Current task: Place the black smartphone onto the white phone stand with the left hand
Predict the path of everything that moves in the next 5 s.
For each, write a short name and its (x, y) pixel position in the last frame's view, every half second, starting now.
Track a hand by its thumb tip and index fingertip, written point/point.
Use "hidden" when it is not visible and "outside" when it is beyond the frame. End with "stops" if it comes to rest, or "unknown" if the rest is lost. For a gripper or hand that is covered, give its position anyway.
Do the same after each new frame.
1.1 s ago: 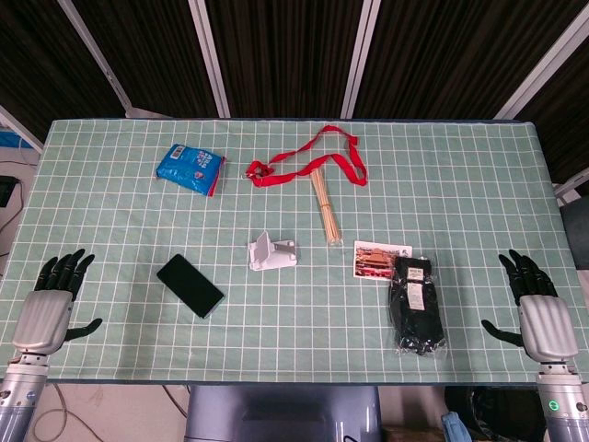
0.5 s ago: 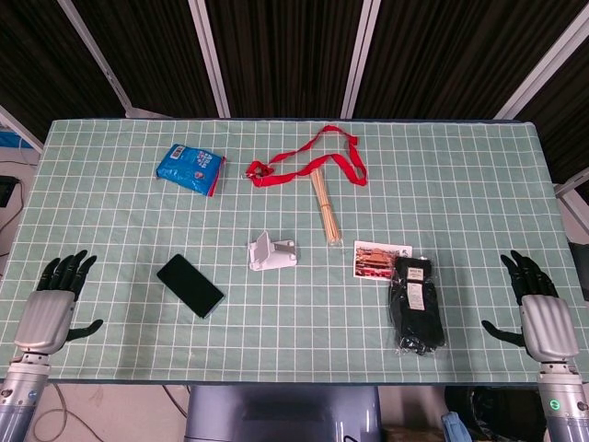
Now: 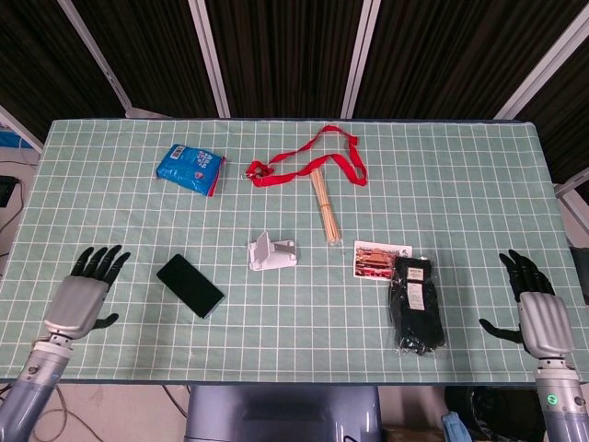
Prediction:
black smartphone: (190, 286) (190, 286) (190, 286) (190, 286) (191, 286) (191, 284) (190, 281) (197, 268) (225, 248) (251, 244) (262, 243)
left robot hand: (117, 316)/(128, 254) (151, 306)/(180, 255) (173, 306)/(204, 264) (181, 308)/(209, 273) (182, 307)/(210, 272) (184, 302)/(210, 272) (183, 299)/(209, 269) (190, 286)/(214, 255) (227, 268)/(237, 229) (256, 264)/(258, 225) (267, 262)/(267, 226)

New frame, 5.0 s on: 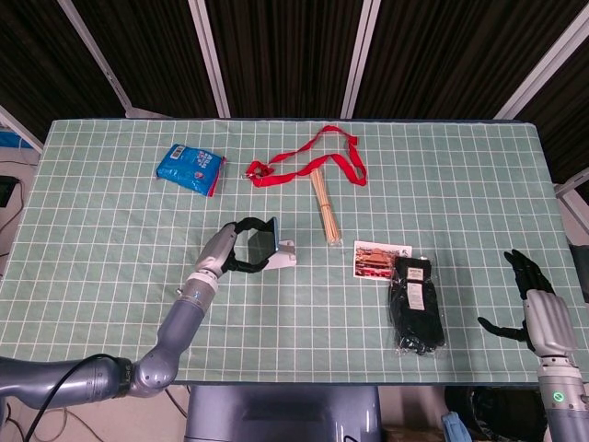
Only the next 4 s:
left robot hand: (267, 262)/(267, 226) (266, 260)/(268, 225) (266, 260)/(267, 226) (265, 260)/(267, 227) (266, 262)/(267, 228) (264, 261)/(264, 226) (259, 261)/(255, 220) (237, 267)/(230, 216) (189, 281)/(186, 222)

